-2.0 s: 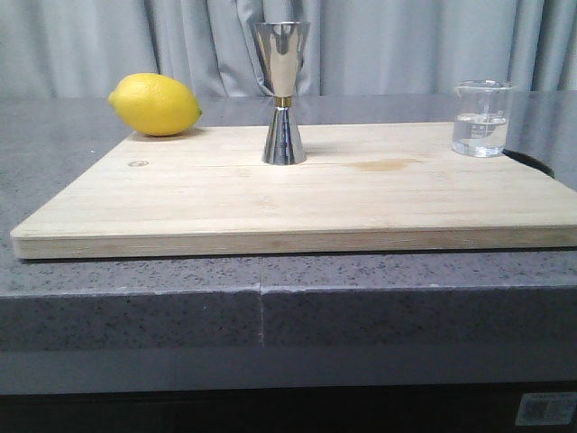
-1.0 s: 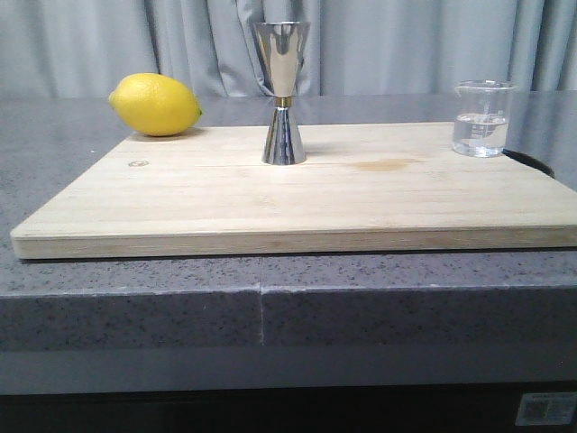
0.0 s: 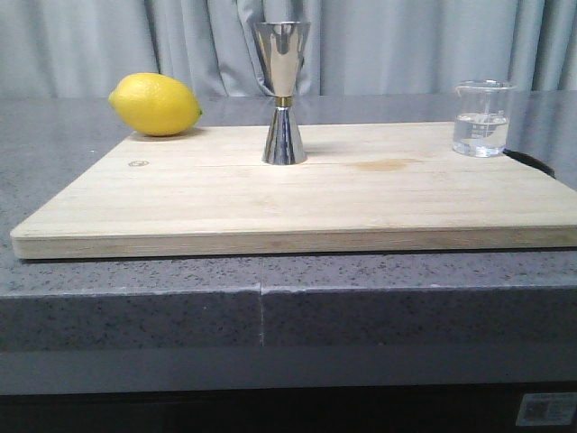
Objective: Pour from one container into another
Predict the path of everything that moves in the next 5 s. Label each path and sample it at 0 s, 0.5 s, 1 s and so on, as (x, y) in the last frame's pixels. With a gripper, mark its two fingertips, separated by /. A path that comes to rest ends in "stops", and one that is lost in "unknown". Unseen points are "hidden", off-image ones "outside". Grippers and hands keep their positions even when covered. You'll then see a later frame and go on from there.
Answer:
robot's left gripper: outside outside outside outside outside outside outside outside (67, 19)/outside (180, 92)/(180, 88) (234, 81)/(238, 80)

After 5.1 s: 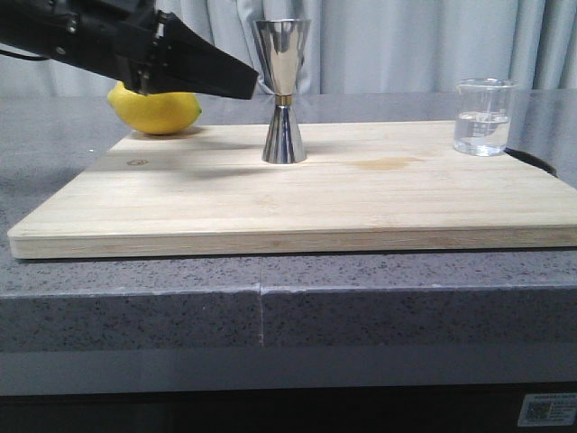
steel double-cone jigger: (283, 93) (283, 93) (283, 93) (284, 93) (284, 93) (286, 89) (288, 80) (290, 60) stops
robot's left gripper: (245, 86)/(249, 86) (274, 104)/(280, 105) (292, 102)/(299, 103) (300, 103)/(308, 104) (299, 109)/(304, 110) (309, 110)/(312, 111) (312, 95)/(315, 95) (315, 71)/(317, 70) stops
robot's right gripper: outside outside outside outside outside outside outside outside outside (543, 121)/outside (507, 122)/outside

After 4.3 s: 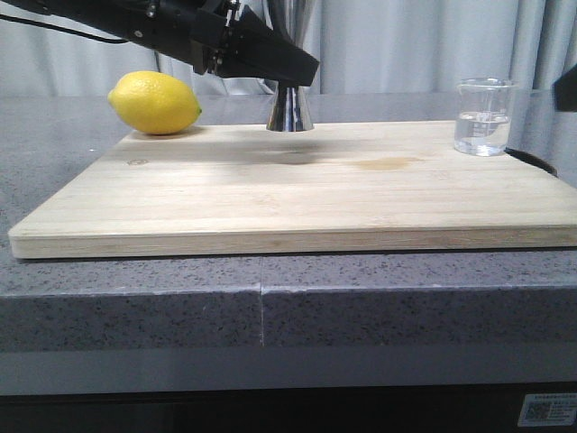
small clear glass beaker: (482, 118) (482, 118) (482, 118) (482, 118) (482, 118) (482, 118) (483, 118) (485, 117) (483, 117) (484, 112) (484, 75)
robot's right gripper: (574, 97)/outside (515, 119)/outside (493, 120)/(564, 108) (476, 133)/(543, 122) (454, 122)/(518, 113) (447, 127)/(509, 118) (455, 125)/(502, 118) (459, 124)/(497, 119) (455, 126)/(492, 119) (455, 124)/(492, 118) (456, 92)/(494, 83)

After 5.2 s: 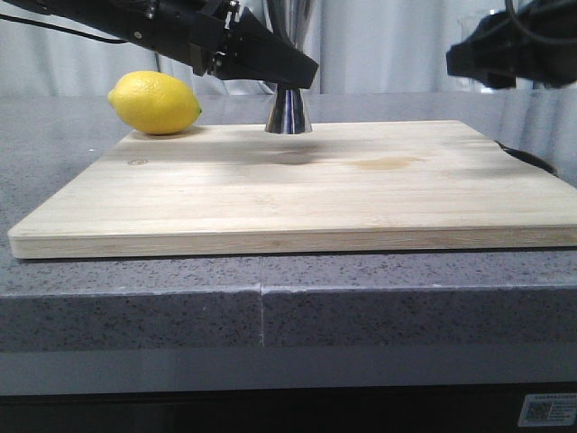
steel double-cone jigger: (289, 60) (289, 60) (290, 60) (297, 61) (303, 62) (307, 63) (314, 65) (323, 67) stops
small clear glass beaker: (481, 52) (457, 25) (433, 0) (412, 0) (390, 0) stops
robot's left gripper: (313, 74)/(315, 74) (313, 74)/(315, 74) (313, 74)/(315, 74) (313, 74)/(315, 74) (328, 75)/(330, 75) (333, 75)/(335, 75) (334, 75)/(336, 76) (347, 77)/(349, 78) stops
robot's right gripper: (456, 57)/(494, 46) outside outside outside outside outside outside outside (360, 5)/outside outside outside

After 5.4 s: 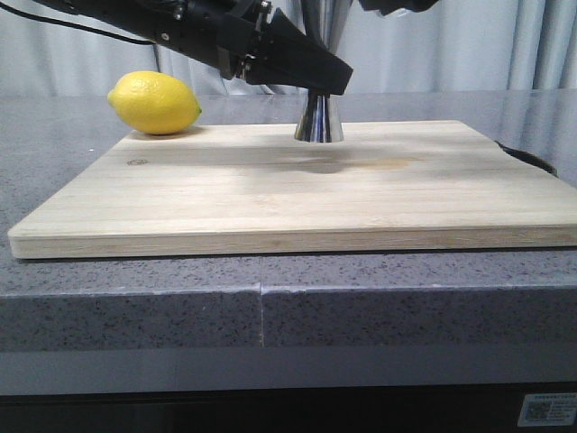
robot's right gripper: outside outside (356, 2)/outside (355, 3)/outside (355, 5)/outside (355, 6)/outside (358, 8)/outside (358, 9)/outside (358, 10)/outside outside outside

